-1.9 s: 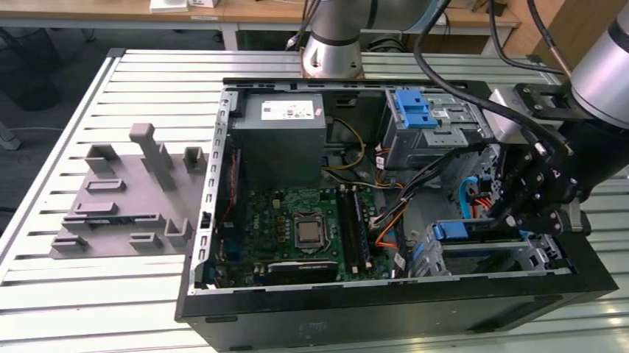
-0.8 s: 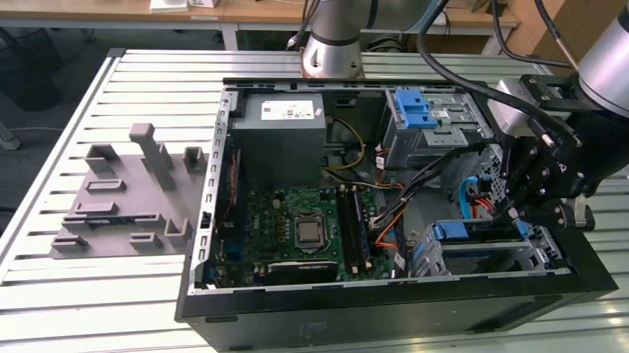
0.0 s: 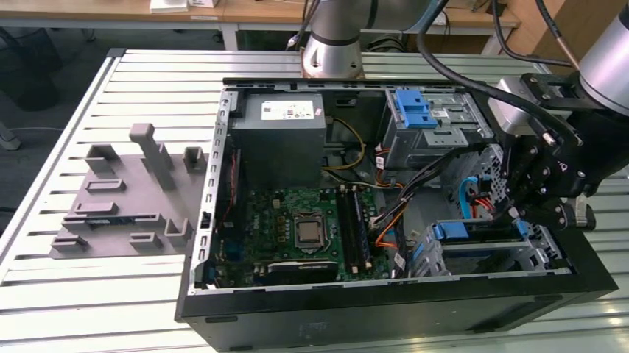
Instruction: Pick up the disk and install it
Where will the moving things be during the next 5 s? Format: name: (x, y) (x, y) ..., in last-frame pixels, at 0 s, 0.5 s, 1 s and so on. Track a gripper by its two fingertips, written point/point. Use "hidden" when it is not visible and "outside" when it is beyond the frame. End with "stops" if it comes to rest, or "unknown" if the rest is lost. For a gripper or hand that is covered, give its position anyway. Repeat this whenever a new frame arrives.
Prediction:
gripper: (503, 217)/(503, 217) (503, 217)/(503, 217) (501, 217)/(501, 217) (498, 217)/(498, 217) (490, 217)/(490, 218) (487, 217)/(487, 218) (489, 214)/(490, 214) (489, 211)/(489, 212) (484, 211)/(484, 212) (482, 210)/(483, 210) (483, 206)/(484, 206)

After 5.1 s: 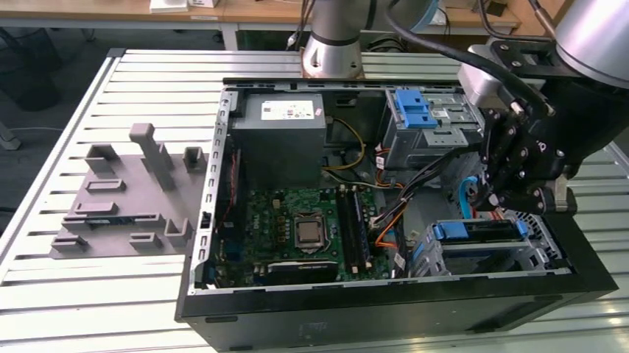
gripper: (484, 205)/(484, 206) (484, 202)/(485, 203) (485, 201)/(485, 201) (485, 201)/(485, 201) (484, 201)/(484, 201) (481, 200)/(481, 200) (481, 197)/(481, 197) (480, 193)/(480, 193) stops

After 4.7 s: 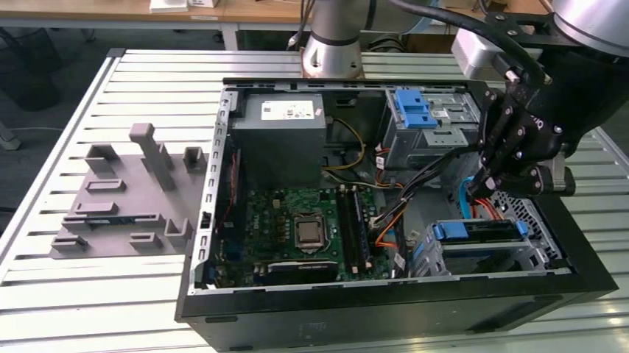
gripper: (480, 190)/(480, 191) (482, 188)/(482, 188) (483, 184)/(483, 184) (484, 179)/(484, 180) (484, 177)/(486, 182) (481, 173)/(486, 184) (479, 172)/(486, 187) (477, 175)/(484, 190) (477, 178)/(483, 193) (479, 184)/(481, 189) (478, 186)/(480, 190)

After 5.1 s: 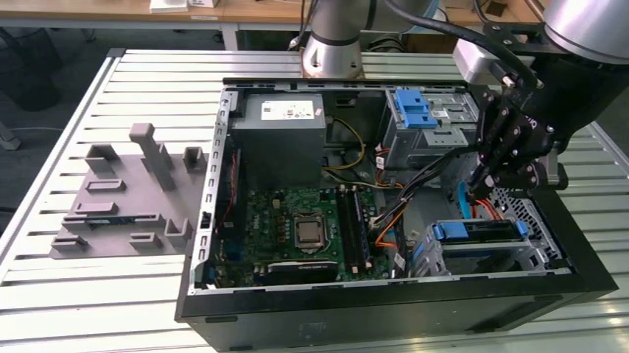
gripper: (478, 186)/(480, 190) (478, 186)/(480, 190) (479, 187)/(483, 197) (479, 190)/(483, 200) (477, 195)/(481, 204) (479, 202)/(484, 212) (480, 207)/(484, 217) (481, 210)/(485, 220) stops

